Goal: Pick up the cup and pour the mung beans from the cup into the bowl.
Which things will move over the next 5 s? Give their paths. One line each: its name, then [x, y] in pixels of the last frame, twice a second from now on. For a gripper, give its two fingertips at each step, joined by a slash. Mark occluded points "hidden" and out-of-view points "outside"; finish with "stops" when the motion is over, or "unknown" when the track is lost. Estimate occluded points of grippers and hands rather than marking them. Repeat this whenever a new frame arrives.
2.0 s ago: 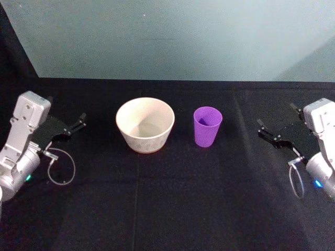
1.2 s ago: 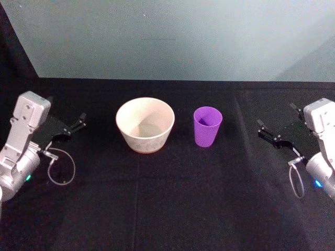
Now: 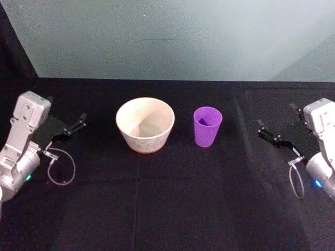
purple plastic cup: [207, 127] [207, 127] [209, 127] [209, 127] [209, 127] [209, 127] [209, 127] [207, 127] [206, 125] [207, 114] [210, 101]
robot's right gripper: [260, 122]/[291, 106] [260, 122]/[291, 106] [253, 132]/[282, 115] [224, 145]/[251, 126] [203, 137]/[229, 121] [195, 130]/[220, 116] [191, 131]/[215, 116] [190, 129]/[215, 115] [192, 127]/[210, 117] [194, 113]/[213, 103] [196, 96]/[215, 85]

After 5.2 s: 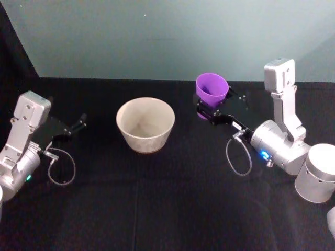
robot's right gripper: [196, 96]/[215, 85] [196, 96]/[215, 86] [196, 96]/[215, 86] [196, 96]/[215, 86] [196, 96]/[215, 86] [196, 96]/[215, 86] [196, 96]/[215, 86] [196, 96]/[215, 86] [196, 96]/[215, 86] [196, 96]/[215, 86] [189, 98]/[208, 84]

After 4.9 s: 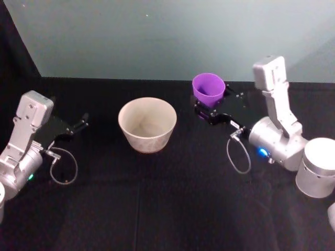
purple plastic cup: [208, 95] [191, 92] [175, 91] [169, 90] [166, 95] [166, 96] [165, 97] stops
green mung beans: hidden hidden hidden hidden hidden hidden hidden [153, 110] [151, 117] [149, 124] [147, 126]
robot's right gripper: [191, 97]/[211, 84] [179, 99]/[195, 80] [167, 99]/[179, 77] [164, 99]/[173, 75] [161, 104]/[165, 81] [162, 106]/[162, 83] [161, 108]/[159, 85] [160, 108]/[156, 86] stops

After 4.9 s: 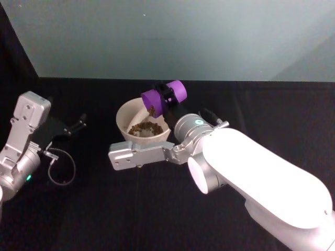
purple plastic cup: [163, 98] [164, 98] [165, 98] [164, 98] [163, 97] [161, 99] [157, 99] [160, 88] [164, 76] [180, 60] [198, 61]
robot's right gripper: [161, 108]/[154, 87] [161, 108]/[154, 87] [161, 108]/[154, 87] [161, 108]/[153, 87] [160, 107]/[150, 88] [160, 108]/[147, 91] [160, 107]/[143, 94] [159, 107]/[142, 94] [162, 87]/[154, 66] [174, 69]/[182, 43] [187, 70]/[205, 50]

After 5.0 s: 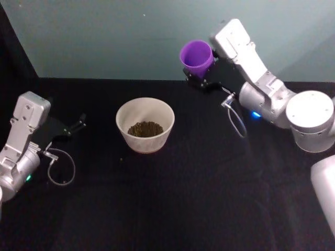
purple plastic cup: [198, 61] [198, 92] [200, 98] [202, 103] [205, 101] [208, 103] [208, 110] [205, 113] stops
robot's right gripper: [187, 70]/[205, 50] [185, 95]/[202, 81] [190, 105]/[206, 93] [189, 105]/[205, 93] [190, 103]/[207, 92] [198, 102]/[214, 94] [193, 111]/[209, 101] [190, 114]/[206, 103] [186, 116]/[208, 101] [184, 104]/[208, 87] [201, 86]/[228, 73]

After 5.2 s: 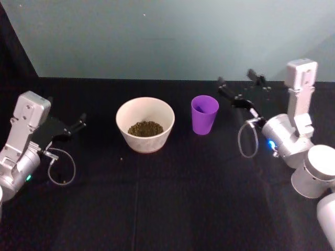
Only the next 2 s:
robot's right gripper: [220, 80]/[249, 71] [241, 89]/[270, 85] [237, 97]/[265, 92] stops

